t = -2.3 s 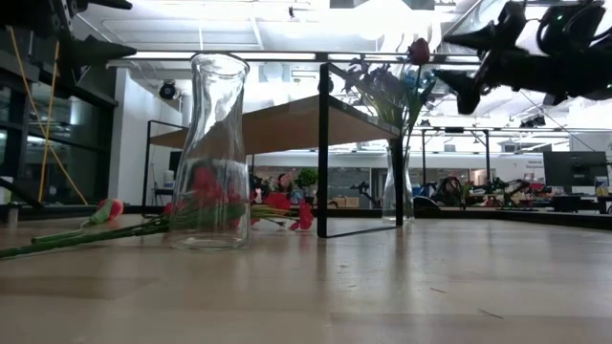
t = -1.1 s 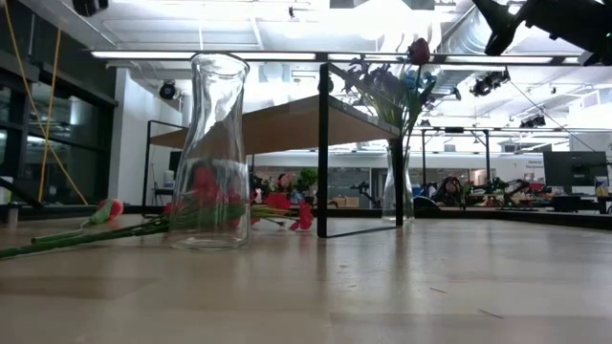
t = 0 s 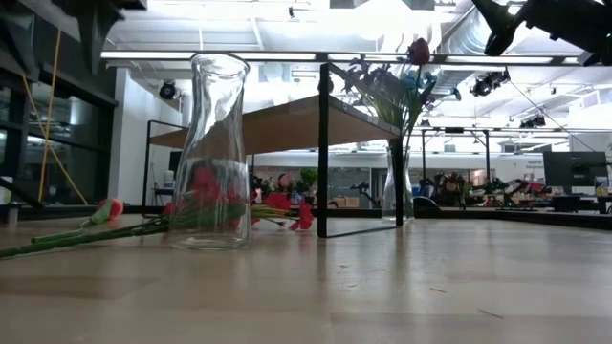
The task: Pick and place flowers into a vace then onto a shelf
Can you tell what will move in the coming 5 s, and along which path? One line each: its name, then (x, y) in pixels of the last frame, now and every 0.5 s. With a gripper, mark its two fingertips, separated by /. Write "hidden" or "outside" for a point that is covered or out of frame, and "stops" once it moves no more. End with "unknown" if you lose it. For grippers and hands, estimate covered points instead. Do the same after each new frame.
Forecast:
red tulip with green stem: (90, 221) (90, 221) (90, 221) (90, 221) (90, 221) (90, 221) (94, 192) (101, 145) (115, 74) (194, 8) (245, 6)
robot's left gripper: (39, 62)/(103, 62) (72, 130)/(136, 134) (53, 164)/(118, 173) (45, 198)/(111, 203) (57, 220)/(123, 217) (59, 220)/(119, 218) (85, 219)/(93, 218) (100, 198)/(100, 198) (125, 78)/(125, 78) (202, 2)/(202, 2) outside

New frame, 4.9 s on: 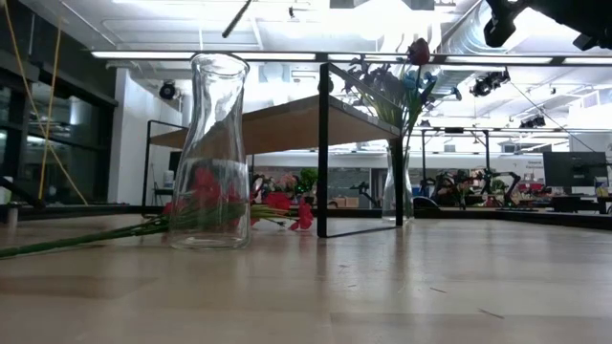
red tulip with green stem: (246, 6) (243, 5) (240, 5) (243, 5) (251, 9) (255, 13) (250, 35) (237, 73) (232, 83) stops
robot's left gripper: outside outside outside outside outside outside (260, 1)/outside outside outside (159, 4)/outside (96, 18)/(105, 13)

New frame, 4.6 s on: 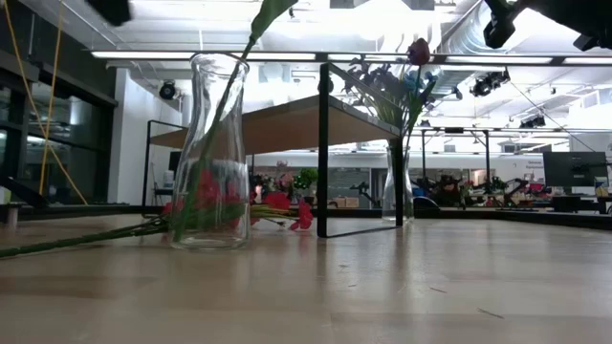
robot's left gripper: (133, 13)/(143, 7) (97, 18)/(106, 13) (90, 9)/(98, 5) (80, 9)/(93, 2) (60, 11)/outside outside (109, 22)/outside (106, 88)/(144, 50) (119, 143)/(158, 120) (127, 183)/(167, 156) (112, 215)/(152, 192)

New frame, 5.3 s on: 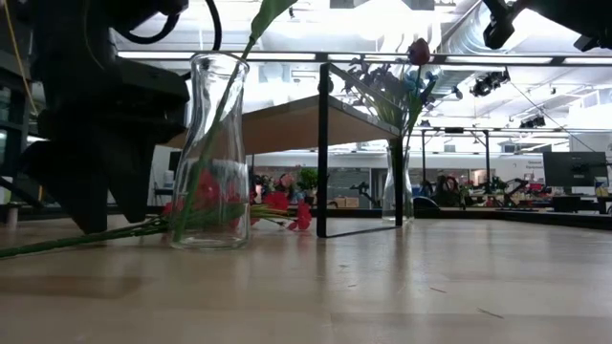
bunch of red flowers: (187, 216) (187, 216) (187, 216) (187, 216) (187, 216) (186, 216) (173, 211) (156, 204) (135, 150) (122, 86) (139, 56)
robot's left gripper: (108, 227)/(151, 206) (115, 227)/(156, 207) (107, 230)/(148, 214) (91, 248)/(133, 241) (80, 249)/(114, 245) (83, 249)/(91, 249) (84, 249)/(86, 248) (57, 201)/(59, 202) (60, 131)/(63, 131) (42, 41)/(45, 41) (74, 2)/(77, 2)

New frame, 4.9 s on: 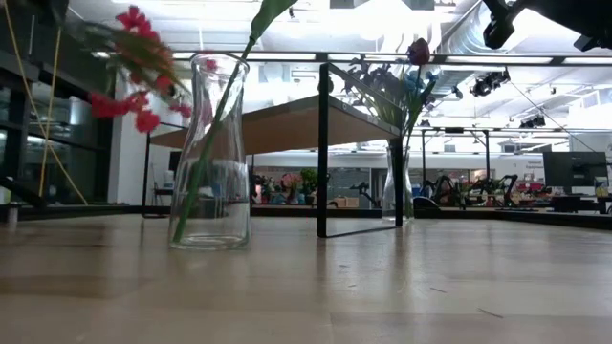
bunch of red flowers: (132, 61) (169, 34) (207, 8) (202, 4) (195, 2) (178, 3) (160, 4) hidden hidden hidden hidden
robot's left gripper: (61, 15)/(64, 15) outside outside outside outside outside outside outside outside outside outside

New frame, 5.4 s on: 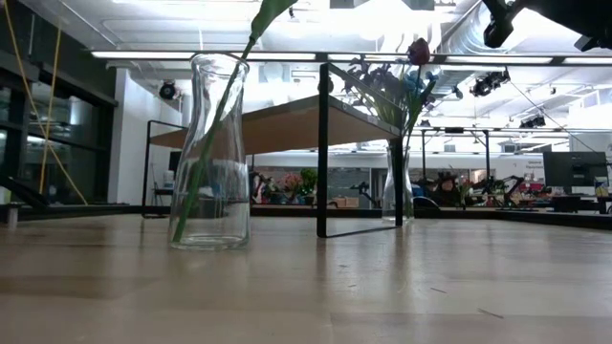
bunch of red flowers: hidden hidden (216, 6) (215, 8) (213, 13) (228, 50) (227, 52) stops
robot's left gripper: outside outside outside outside (223, 1)/outside (216, 29)/(229, 15) outside outside outside outside outside

